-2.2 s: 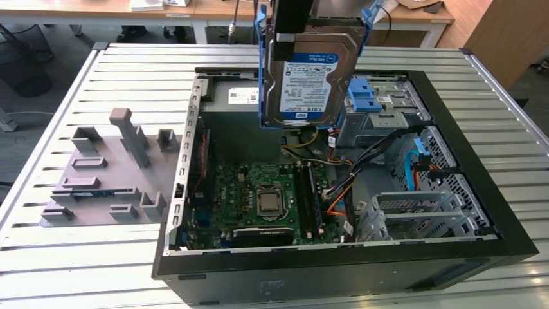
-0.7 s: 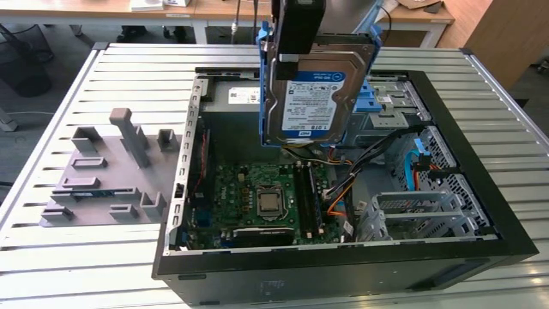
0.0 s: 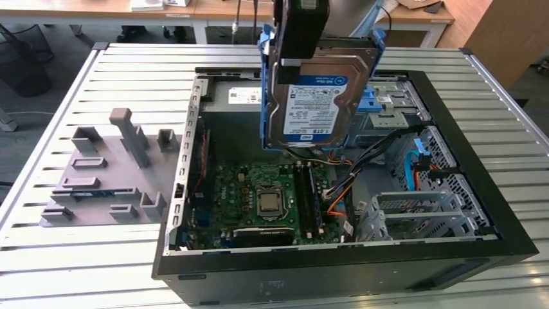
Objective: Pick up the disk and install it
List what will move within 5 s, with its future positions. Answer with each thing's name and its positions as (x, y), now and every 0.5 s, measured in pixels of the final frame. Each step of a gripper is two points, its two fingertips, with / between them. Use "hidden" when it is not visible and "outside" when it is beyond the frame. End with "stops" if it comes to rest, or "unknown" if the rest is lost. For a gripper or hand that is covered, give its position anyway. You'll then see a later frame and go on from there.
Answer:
hard disk in blue caddy: (317, 93) (325, 94) (332, 96) (335, 102) (338, 107) (341, 112) (345, 116) (349, 118) (353, 119) (357, 122) (360, 126)
gripper: (286, 65)/(288, 81) (293, 66)/(296, 82) (300, 67)/(303, 83) (302, 73)/(305, 90) (304, 80)/(307, 98) (306, 87)/(310, 104) (314, 90)/(318, 109) (322, 93)/(327, 111) (322, 93)/(327, 111) (323, 96)/(328, 114) (326, 100)/(331, 120)

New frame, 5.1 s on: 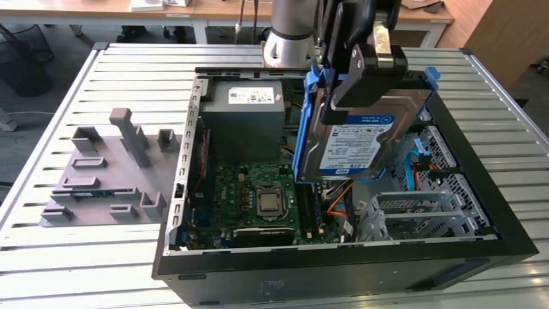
hard disk in blue caddy: (361, 127) (366, 131) (372, 135) (377, 139) (381, 142) (384, 144) (386, 145) (389, 147) (398, 149) (407, 151) (415, 153)
gripper: (327, 101)/(332, 120) (336, 103)/(341, 123) (341, 106)/(346, 126) (345, 112)/(351, 132) (348, 116)/(355, 136) (349, 117)/(355, 137) (350, 120)/(357, 141) (356, 121)/(363, 142) (365, 123)/(372, 144) (375, 125)/(384, 146) (382, 126)/(391, 147)

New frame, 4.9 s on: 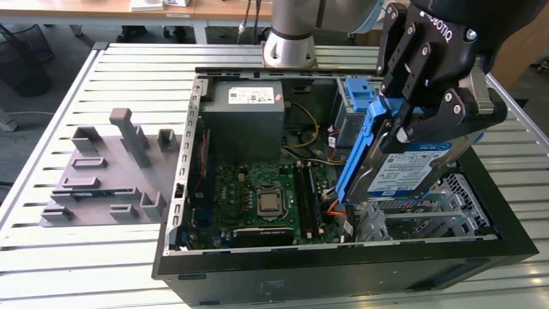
hard disk in blue caddy: (414, 153) (415, 153) (419, 153) (426, 154) (432, 155) (436, 156) (441, 157) (446, 158) (450, 159) stops
gripper: (382, 126)/(391, 147) (382, 126)/(391, 147) (387, 127)/(396, 148) (394, 128)/(403, 149) (401, 129)/(411, 150) (407, 130)/(417, 151) (413, 130)/(423, 151) (418, 131)/(429, 152) (423, 132)/(434, 152) (428, 132)/(439, 153) (429, 133)/(441, 153)

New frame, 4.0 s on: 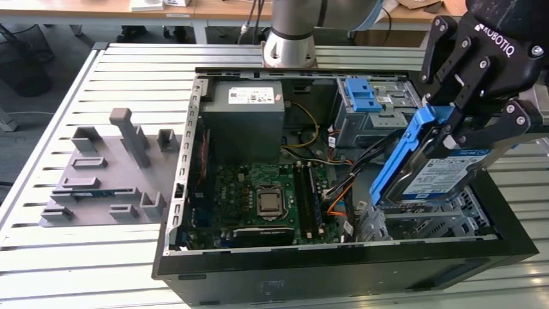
gripper: (423, 132)/(434, 152) (428, 132)/(439, 153) (429, 133)/(441, 153) (430, 133)/(441, 154) (431, 135)/(443, 155) (432, 136)/(443, 156) (432, 137)/(444, 158) (433, 138)/(444, 159) stops

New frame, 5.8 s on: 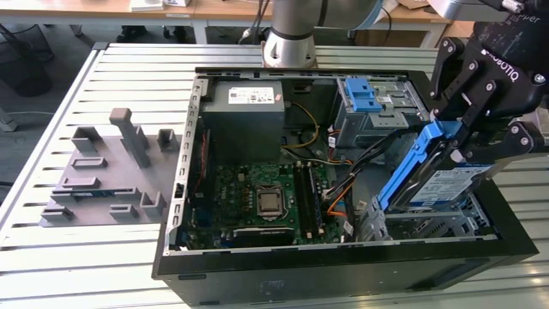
hard disk in blue caddy: (449, 171) (448, 172) (447, 174) (446, 176) (444, 178) (442, 180) (441, 182) (440, 184) (438, 186) (436, 188) (435, 190)
gripper: (430, 144)/(441, 164) (430, 146)/(440, 166) (428, 148)/(439, 168) (427, 150)/(438, 170) (426, 152)/(436, 172) (425, 154)/(435, 174) (424, 156)/(434, 176) (423, 158)/(432, 178) (421, 160)/(431, 180) (420, 162)/(429, 182) (419, 164)/(428, 184)

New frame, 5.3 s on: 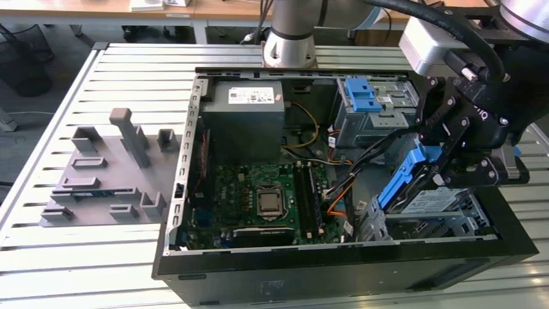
hard disk in blue caddy: (434, 191) (433, 193) (432, 194) (431, 195) (429, 197) (428, 199) (427, 200) (427, 200) (427, 200) stops
gripper: (418, 165)/(427, 185) (417, 167)/(426, 187) (416, 169)/(425, 189) (415, 171)/(423, 190) (414, 173)/(422, 192) (412, 174)/(421, 194) (411, 176)/(420, 195) (411, 176)/(420, 195) stops

